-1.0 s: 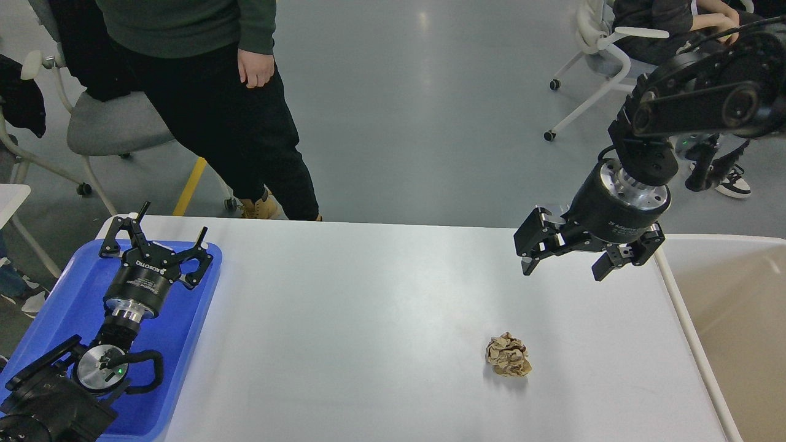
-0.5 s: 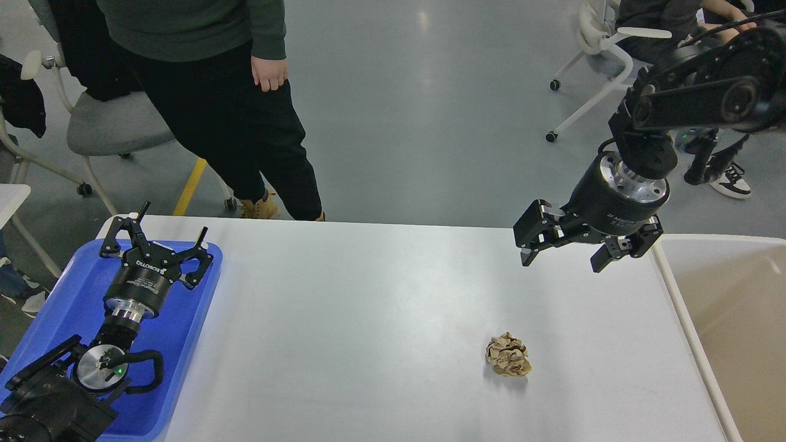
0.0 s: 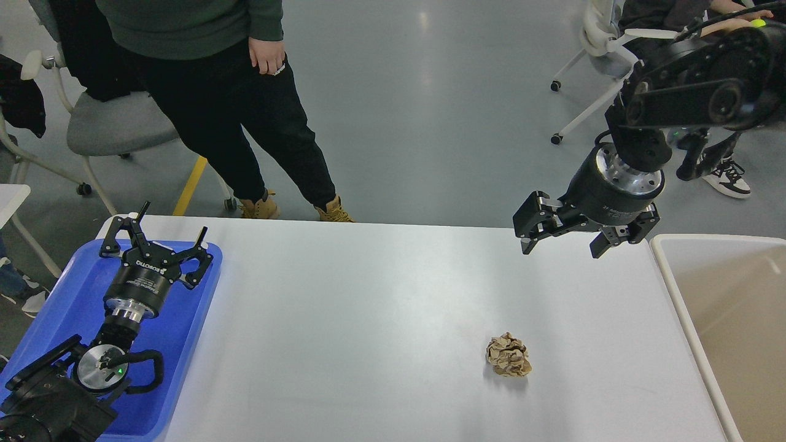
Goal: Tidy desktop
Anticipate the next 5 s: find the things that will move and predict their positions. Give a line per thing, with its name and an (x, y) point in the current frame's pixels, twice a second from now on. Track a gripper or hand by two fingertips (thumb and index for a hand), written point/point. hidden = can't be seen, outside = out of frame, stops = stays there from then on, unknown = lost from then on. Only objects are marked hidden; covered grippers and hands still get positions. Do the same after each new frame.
crumpled brown paper ball: (507, 356) (507, 356) (507, 356) (507, 356) (507, 356) (510, 357) (516, 361) (515, 340) (514, 305) (535, 253) (565, 189)
human hand: (253, 66)/(263, 74) (263, 74)/(271, 82) (274, 75)/(282, 84) (267, 76)/(273, 86) (270, 75)/(276, 85) (268, 75)/(275, 84) (257, 77)/(265, 86) outside outside outside (287, 79)/(300, 93)
robot's right gripper: (520, 237)/(581, 243) (486, 238)/(542, 239) (477, 258)/(529, 261) (483, 290)/(530, 296) (482, 318)/(528, 324) (484, 335)/(529, 342) (497, 347)/(507, 347) (503, 344)/(503, 344) (491, 308)/(491, 308) (520, 231)/(520, 231) (541, 166)/(541, 166)

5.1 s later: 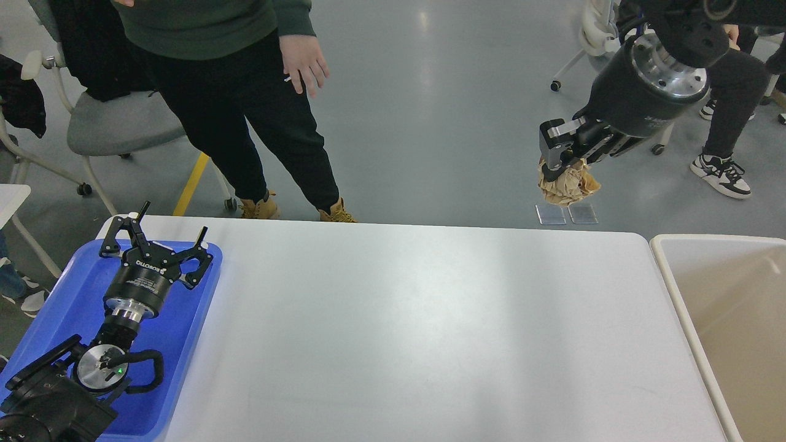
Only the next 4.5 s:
crumpled brown paper ball: (569, 182) (654, 171) (761, 201) hidden (782, 336) (780, 339) hidden hidden hidden hidden
human hand: (287, 79)/(300, 93) (349, 56)/(355, 65) (386, 52)/(387, 63) outside (585, 54)/(592, 61) (704, 21)/(714, 14) outside outside outside (726, 399)/(741, 413)
robot's right gripper: (542, 164)/(542, 164) (626, 149)/(626, 149) (773, 188)/(773, 188) outside outside (774, 303)/outside (783, 294)/outside outside outside outside/(741, 86)

